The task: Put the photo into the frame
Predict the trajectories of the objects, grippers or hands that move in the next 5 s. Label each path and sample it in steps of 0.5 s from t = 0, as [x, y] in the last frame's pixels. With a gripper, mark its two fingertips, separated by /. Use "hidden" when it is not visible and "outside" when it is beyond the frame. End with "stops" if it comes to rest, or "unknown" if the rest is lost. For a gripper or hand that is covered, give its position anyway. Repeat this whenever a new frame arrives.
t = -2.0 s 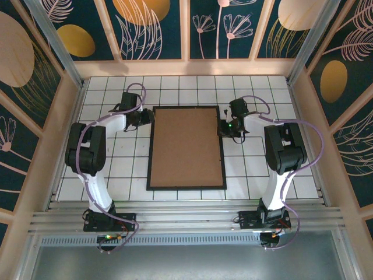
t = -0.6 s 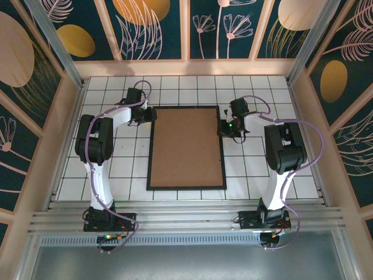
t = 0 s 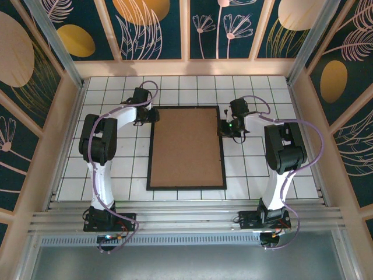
robot's left gripper: [150, 119]/[157, 118] [144, 123]/[152, 122] [145, 133]/[151, 132] [146, 140]/[151, 139] [148, 141]/[153, 140] [148, 140]/[155, 139] [149, 139]/[157, 139] [146, 138]/[156, 138] [143, 150]/[152, 149] [146, 161]/[151, 160] [145, 164]/[151, 163]

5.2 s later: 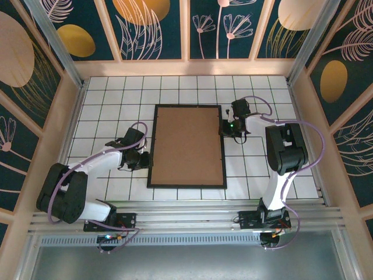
black picture frame with brown backing: [188, 146] [188, 146] [188, 146] [188, 146] [188, 146] [188, 146] [192, 141] [197, 140] [198, 141] [197, 141] [194, 144]
robot's left gripper: [146, 165]/[151, 164] [147, 166]/[153, 165] [148, 167]/[155, 166] [143, 163]/[155, 163] [143, 144]/[155, 141] [149, 147]/[161, 144] [156, 151]/[166, 148] [161, 152]/[174, 152] [148, 113]/[164, 111] [159, 116]/[171, 115] [149, 134]/[156, 133]
robot's right gripper: [220, 133]/[222, 133] [220, 133]/[222, 133] [220, 133]/[222, 133] [221, 132]/[223, 133] [219, 130]/[226, 132] [218, 132]/[226, 135] [214, 121]/[220, 124] [211, 108]/[221, 111] [244, 132]/[257, 139] [239, 138]/[248, 145] [234, 130]/[242, 136]

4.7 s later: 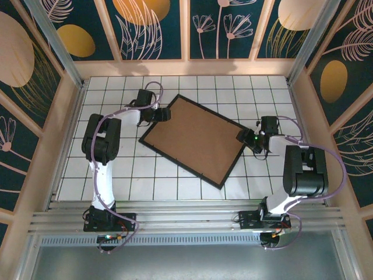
black picture frame with brown backing: [197, 141] [192, 146] stops
robot's left gripper: [159, 117]/[169, 116] [145, 143]/[151, 142] stops
robot's right gripper: [238, 138]/[246, 144] [230, 125]/[237, 130] [233, 126]/[240, 129] [234, 127]/[238, 129] [233, 130]/[237, 132] [236, 130]/[239, 131] [236, 131]/[238, 132] [235, 131]/[238, 133] [235, 131]/[238, 132] [237, 130]/[241, 132] [236, 134]/[240, 135]

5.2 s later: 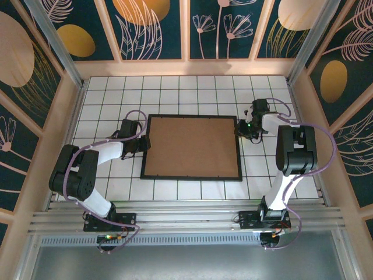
robot's right gripper: [235, 133]/[240, 135] [234, 133]/[240, 135] [232, 134]/[239, 135] [234, 133]/[243, 135] [241, 152]/[246, 154] [237, 154]/[242, 155] [235, 153]/[241, 155] [233, 154]/[241, 155] [234, 138]/[243, 142] [235, 141]/[239, 142] [236, 141]/[238, 142]

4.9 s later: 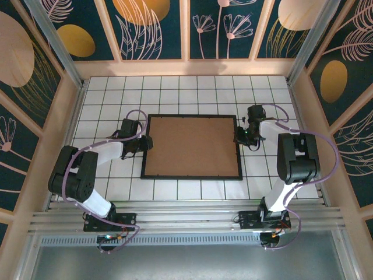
robot's left gripper: [144, 144]/[150, 143] [139, 137]/[146, 135] [142, 134]/[148, 133] [143, 134]/[148, 133] [142, 134]/[150, 133] [146, 135]/[154, 134] [143, 134]/[152, 133] [144, 135]/[148, 134] stops

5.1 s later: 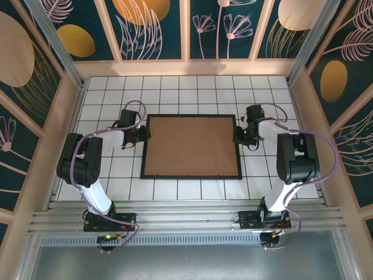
black picture frame with brown backing: [191, 146] [191, 145] [191, 144] [192, 143] [192, 143] [192, 143] [192, 143] [192, 143] [193, 142] [191, 142] [184, 140]
robot's left gripper: [144, 135]/[149, 134] [145, 133]/[150, 132] [145, 130]/[151, 130] [137, 134]/[144, 133] [136, 156]/[142, 154] [138, 156]/[143, 154] [140, 155]/[145, 154] [142, 154]/[148, 152] [143, 154]/[150, 153] [142, 152]/[152, 151] [141, 132]/[154, 130]
robot's right gripper: [235, 141]/[238, 141] [235, 140]/[238, 141] [235, 140]/[238, 141] [235, 140]/[238, 141] [235, 140]/[238, 141] [235, 140]/[238, 141] [235, 140]/[238, 141] [236, 139]/[239, 140] [236, 139]/[239, 140] [236, 139]/[239, 140] [224, 130]/[228, 131]

